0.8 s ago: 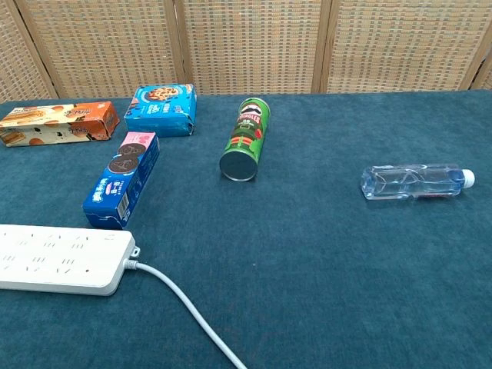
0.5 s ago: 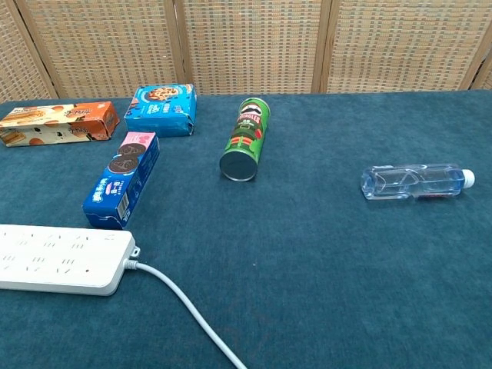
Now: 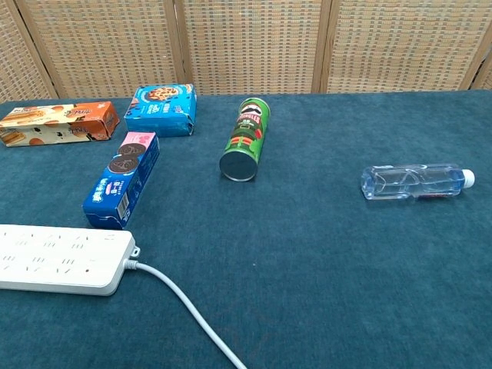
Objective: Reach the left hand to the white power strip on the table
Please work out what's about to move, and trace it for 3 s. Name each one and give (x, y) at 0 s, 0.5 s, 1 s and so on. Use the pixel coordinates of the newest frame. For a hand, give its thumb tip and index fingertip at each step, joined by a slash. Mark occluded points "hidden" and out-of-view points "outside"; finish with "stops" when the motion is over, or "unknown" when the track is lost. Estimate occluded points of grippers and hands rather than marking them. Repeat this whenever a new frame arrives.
left robot hand: outside (43, 261)/(101, 238) (43, 269)/(102, 247) (42, 277)/(102, 254) (40, 280)/(101, 255) (25, 251)/(90, 228) (3, 204)/(74, 185)

